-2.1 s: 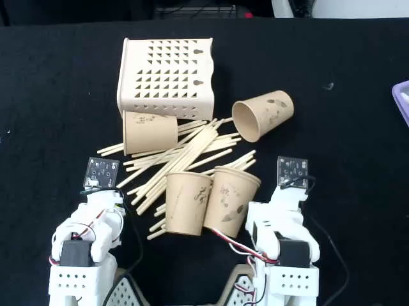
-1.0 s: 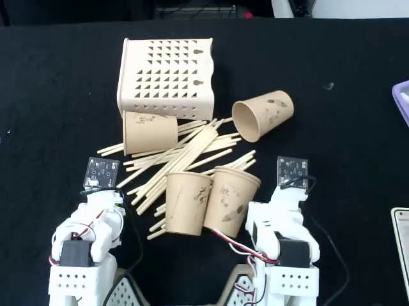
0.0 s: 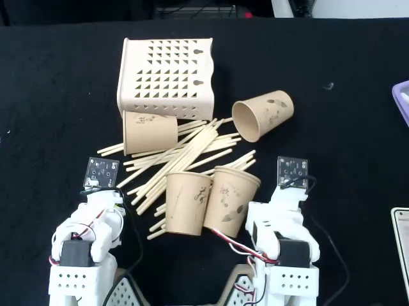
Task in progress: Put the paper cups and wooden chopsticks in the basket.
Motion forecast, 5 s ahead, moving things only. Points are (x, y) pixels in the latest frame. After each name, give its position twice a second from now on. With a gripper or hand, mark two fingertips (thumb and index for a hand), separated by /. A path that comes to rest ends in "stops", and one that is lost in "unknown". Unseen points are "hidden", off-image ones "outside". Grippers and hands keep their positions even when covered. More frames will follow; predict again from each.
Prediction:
beige perforated plastic basket: (166, 78) (166, 78) (166, 78) (166, 78) (166, 78) (166, 78) (166, 78) (166, 78) (166, 78) (164, 77) (159, 72)
brown paper cup: (187, 203) (165, 205) (148, 207) (133, 207) (120, 208) stops
brown paper cup: (230, 200) (208, 207) (213, 213) (223, 218) (232, 222) stops
left gripper: (111, 214)/(106, 212) (118, 215)/(111, 213) (107, 191)/(94, 194) (92, 161)/(71, 169) (82, 138)/(54, 150) (89, 141)/(62, 151) (96, 145)/(70, 153) (101, 146)/(77, 154) (103, 144)/(80, 153) (104, 147)/(81, 155) (105, 149)/(82, 157)
right gripper: (280, 215)/(285, 216) (256, 215)/(262, 215) (261, 195)/(282, 191) (272, 170)/(312, 162) (276, 148)/(330, 137) (251, 138)/(295, 128) (226, 128)/(260, 120) (211, 123)/(239, 116) (211, 118)/(238, 113) (208, 115)/(227, 110) (209, 115)/(221, 112)

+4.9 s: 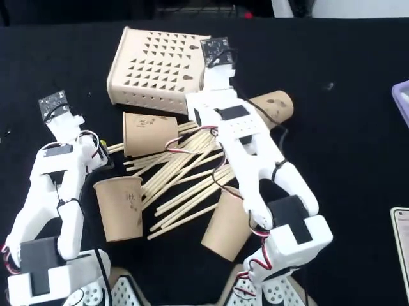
left gripper: (105, 149)/(82, 157) (105, 149)/(82, 157) (105, 149)/(82, 157) (105, 149)/(82, 157) (105, 149)/(82, 157) (101, 143)/(79, 152) (99, 101)/(81, 114) (114, 65)/(99, 81) (115, 62)/(102, 81) (112, 59)/(99, 78) (108, 56)/(96, 75)
right gripper: (208, 115)/(220, 111) (209, 118)/(221, 115) (211, 122)/(221, 118) (215, 120)/(225, 118) (220, 118)/(230, 116) (220, 116)/(230, 115) (209, 117)/(217, 117) stops
hand on the left: outside outside outside outside outside outside outside (44, 303)/(17, 301) (43, 304)/(17, 297) (36, 303)/(17, 293) (29, 302)/(18, 289)

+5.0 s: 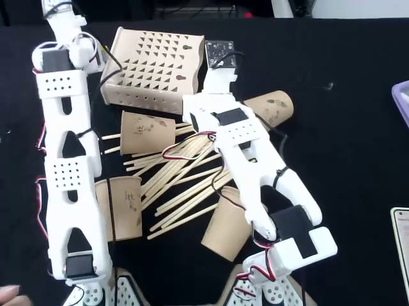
beige perforated plastic basket: (153, 71) (153, 71) (126, 52) (142, 40) (158, 38) (158, 38) (158, 38) (158, 38) (158, 38) (157, 40) (146, 67)
brown paper cup: (147, 133) (147, 133) (147, 133) (147, 133) (147, 133) (147, 133) (147, 133) (147, 133) (147, 133) (147, 133) (139, 149)
left gripper: (108, 56)/(96, 75) (114, 65)/(107, 74) (96, 80)/(92, 84) (105, 105)/(95, 107) (98, 84)/(83, 91) (107, 40)/(104, 59) (107, 30)/(107, 50) (132, 30)/(133, 46) (129, 34)/(129, 50) (128, 43)/(127, 49) (107, 71)/(105, 76)
right gripper: (208, 118)/(215, 117) (208, 118)/(215, 117) (208, 118)/(215, 117) (208, 118)/(215, 117) (230, 107)/(237, 107) stops
hand on the left: (29, 302)/(18, 289) (35, 303)/(31, 293) outside outside outside (74, 300)/(52, 302) (95, 304)/(120, 275) (120, 295)/(128, 274) (120, 291)/(130, 256) (114, 295)/(127, 266) outside

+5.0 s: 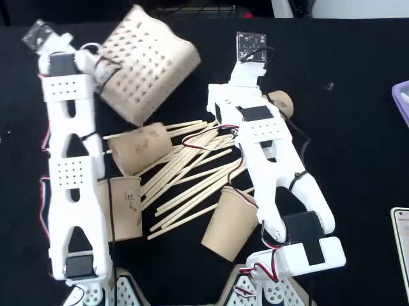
beige perforated plastic basket: (146, 67) (117, 74) (97, 78) (91, 80) (91, 80) (91, 80) (100, 80) (120, 90) (132, 93) (134, 93) (126, 95)
brown paper cup: (139, 149) (134, 147) (132, 147) (132, 147) (132, 147) (132, 147) (133, 148) (140, 167) (144, 173) stops
brown paper cup: (120, 208) (120, 208) (120, 208) (120, 208) (120, 208) (120, 208) (120, 208) (124, 218) (124, 221) stops
left gripper: (107, 71)/(105, 76) (89, 98)/(86, 102) (68, 112)/(60, 119) (60, 95)/(49, 106) (62, 63)/(50, 78) (63, 48)/(52, 64) (74, 52)/(63, 67) (115, 56)/(99, 69) (141, 53)/(122, 67) (138, 49)/(118, 67) (98, 48)/(82, 70)
right gripper: (231, 106)/(238, 106) (231, 108)/(238, 108) (225, 110)/(232, 110) (221, 112)/(228, 112) (222, 115)/(229, 114) (222, 118)/(229, 117) (215, 123)/(222, 121) (214, 118)/(222, 116) (221, 114)/(228, 113) (226, 112)/(233, 112) (226, 113)/(233, 113)

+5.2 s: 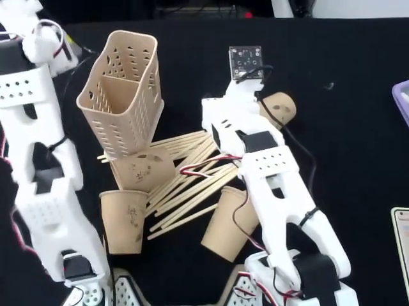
beige perforated plastic basket: (123, 96) (124, 96) (130, 88) (131, 87) (131, 89) (138, 62) (146, 65) (161, 75) (173, 86) (178, 89) (182, 92)
left gripper: (82, 47)/(68, 71) (86, 96)/(74, 120) (91, 84)/(87, 107) (105, 72)/(101, 97) (112, 94)/(104, 106) (115, 89)/(110, 90) (120, 89)/(114, 89) (130, 98)/(125, 95) (140, 106)/(135, 103) (145, 108)/(140, 104) (150, 110)/(144, 106)
right gripper: (226, 113)/(233, 113) (226, 113)/(233, 113) (226, 115)/(233, 114) (226, 115)/(233, 114) (226, 115)/(233, 114) (226, 115)/(233, 114) (226, 115)/(233, 114) (223, 100)/(240, 100) (218, 77)/(250, 76) (218, 73)/(248, 72) (218, 69)/(245, 68)

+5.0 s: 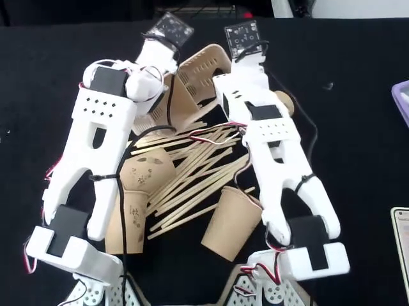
beige perforated plastic basket: (182, 92) (181, 85) (179, 78) (173, 79) (165, 102) (161, 102) (158, 102) (155, 102) (154, 98) (154, 94) (157, 85)
left gripper: (150, 110)/(144, 106) (149, 84)/(136, 92) (149, 59)/(128, 78) (133, 88)/(123, 93) (124, 102)/(115, 105) (121, 101)/(112, 105) (118, 100)/(108, 104) (115, 99)/(105, 103) (115, 97)/(105, 101) (115, 94)/(105, 98) (125, 71)/(112, 84)
right gripper: (218, 69)/(245, 68) (220, 71)/(244, 70) (221, 73)/(243, 73) (215, 71)/(233, 71) (208, 96)/(220, 93) (205, 95)/(217, 92) (202, 94)/(214, 91) (199, 93)/(211, 90) (198, 88)/(210, 85) (196, 82)/(209, 79) (195, 68)/(207, 67)

